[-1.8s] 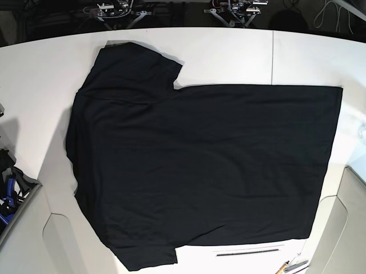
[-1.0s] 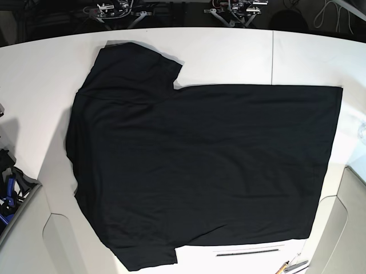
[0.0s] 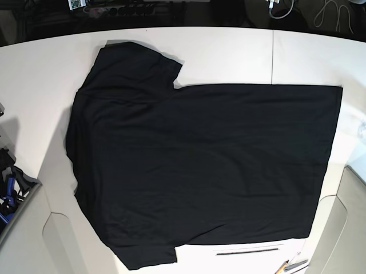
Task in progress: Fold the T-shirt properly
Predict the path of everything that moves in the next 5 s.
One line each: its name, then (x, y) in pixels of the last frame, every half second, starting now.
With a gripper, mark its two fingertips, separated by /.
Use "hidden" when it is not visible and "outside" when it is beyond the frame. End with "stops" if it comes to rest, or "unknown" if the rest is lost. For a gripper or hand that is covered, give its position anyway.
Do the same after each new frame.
robot's left gripper: outside (252, 7)/(252, 6) (260, 24)/(259, 24) (260, 39)/(251, 34) (260, 40)/(251, 34) (261, 40)/(252, 35) (318, 89)/(306, 86) (345, 97)/(337, 101) (345, 101)/(339, 107) (328, 102)/(321, 106) (325, 92)/(318, 95)
robot's right gripper: (88, 1)/(88, 1) (72, 35)/(72, 35) (38, 81)/(38, 81) (50, 96)/(43, 93) (65, 102)/(57, 95) (89, 104)/(81, 100) (84, 101)/(83, 100) stops

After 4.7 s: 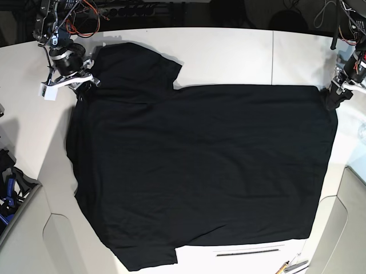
black T-shirt: (192, 159) (192, 159) (192, 159) (192, 159) (182, 148) (185, 129) (188, 124) (186, 138) (186, 149) (186, 154) (186, 155)
robot's left gripper: (325, 100)/(318, 103) (325, 90)/(318, 92) (325, 95)/(319, 98) (326, 99)/(325, 99) (331, 91)/(331, 91) (343, 67)/(342, 68) (347, 70)/(347, 70) (344, 105)/(344, 105) (344, 124)/(343, 124) stops
robot's right gripper: (84, 101)/(83, 100) (84, 101)/(83, 100) (84, 101)/(83, 100) (84, 101)/(83, 101) (60, 94)/(59, 94) (65, 63)/(64, 63) (67, 54)/(66, 54) (59, 104)/(58, 104) (63, 132)/(63, 132) (74, 145)/(73, 145) (80, 146)/(69, 144)

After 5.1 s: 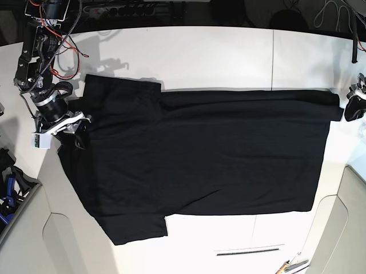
black T-shirt: (186, 155) (186, 155) (186, 155) (187, 155) (187, 156) (188, 157) (188, 157) (187, 156) (187, 155) (181, 137) (176, 114)
robot's left gripper: (348, 123)/(341, 123) (348, 123)/(341, 123) (348, 124)/(341, 124) (348, 123)/(341, 123) (348, 123)/(341, 123) (348, 123)/(341, 123) (343, 124)/(337, 123) (309, 118)/(309, 118) (308, 102)/(307, 102) (300, 77)/(299, 77) (293, 50)/(292, 50)
robot's right gripper: (80, 147)/(68, 145) (55, 141)/(41, 140) (81, 88)/(72, 83) (89, 84)/(89, 84) (103, 132)/(103, 132) (127, 182)/(118, 183) (123, 172)/(105, 174) (78, 155)/(78, 155) (78, 125)/(78, 125) (72, 90)/(71, 90) (72, 72)/(72, 72)

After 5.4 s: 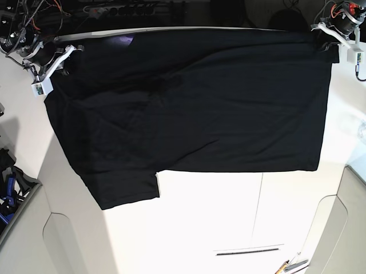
robot's left gripper: (307, 47)/(307, 47) (307, 61)/(307, 61) (318, 68)/(317, 68) (333, 86)/(324, 83) (334, 89)/(324, 86) (334, 94)/(324, 91) (333, 103)/(323, 101) (315, 156)/(301, 154) (314, 177)/(301, 180) (316, 176)/(304, 179) (321, 173)/(308, 176)
robot's right gripper: (67, 70)/(67, 70) (69, 70)/(69, 70) (67, 82)/(67, 82) (44, 154)/(26, 156) (51, 161)/(40, 157) (75, 161)/(64, 156) (79, 156)/(78, 156) stops

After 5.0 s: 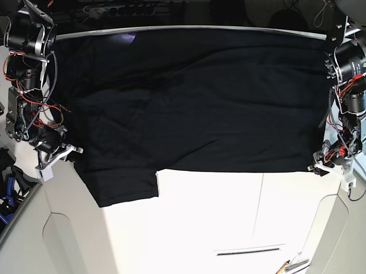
black T-shirt: (181, 106) (181, 106) (182, 105) (189, 100) (187, 78) (184, 71) (184, 70) stops
robot's left gripper: (321, 173)/(308, 176) (311, 174)/(299, 178) (312, 176)/(312, 176) (328, 162)/(328, 162) (337, 121)/(337, 121) (337, 102)/(336, 102) (337, 99)/(332, 99) stops
robot's right gripper: (80, 156)/(79, 156) (80, 156)/(79, 156) (79, 156)/(79, 156) (75, 139)/(74, 139) (58, 107)/(57, 107) (53, 92)/(53, 92) (54, 89)/(46, 89) (46, 137)/(37, 138) (86, 134)/(75, 134) (88, 128)/(87, 128) (119, 85)/(118, 85)

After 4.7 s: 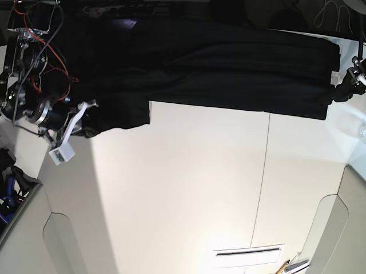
black T-shirt: (185, 68) (186, 67) (187, 66) (188, 67) (190, 71) (188, 74) (182, 74) (177, 73) (168, 73) (160, 74) (152, 74)
robot's left gripper: (337, 100)/(332, 100) (338, 101)/(332, 101) (338, 101)/(333, 101) (343, 100)/(334, 101) (338, 87)/(331, 91) (328, 87)/(322, 91) (324, 93)/(324, 93) (295, 88)/(295, 88) (213, 93)/(212, 92) (180, 92)/(180, 92) (182, 98)/(175, 90)
robot's right gripper: (94, 131)/(93, 132) (124, 66)/(122, 67) (137, 44)/(120, 56) (106, 70)/(89, 77) (110, 84)/(94, 88) (110, 84)/(94, 88) (110, 83)/(95, 87) (112, 83)/(96, 86) stops

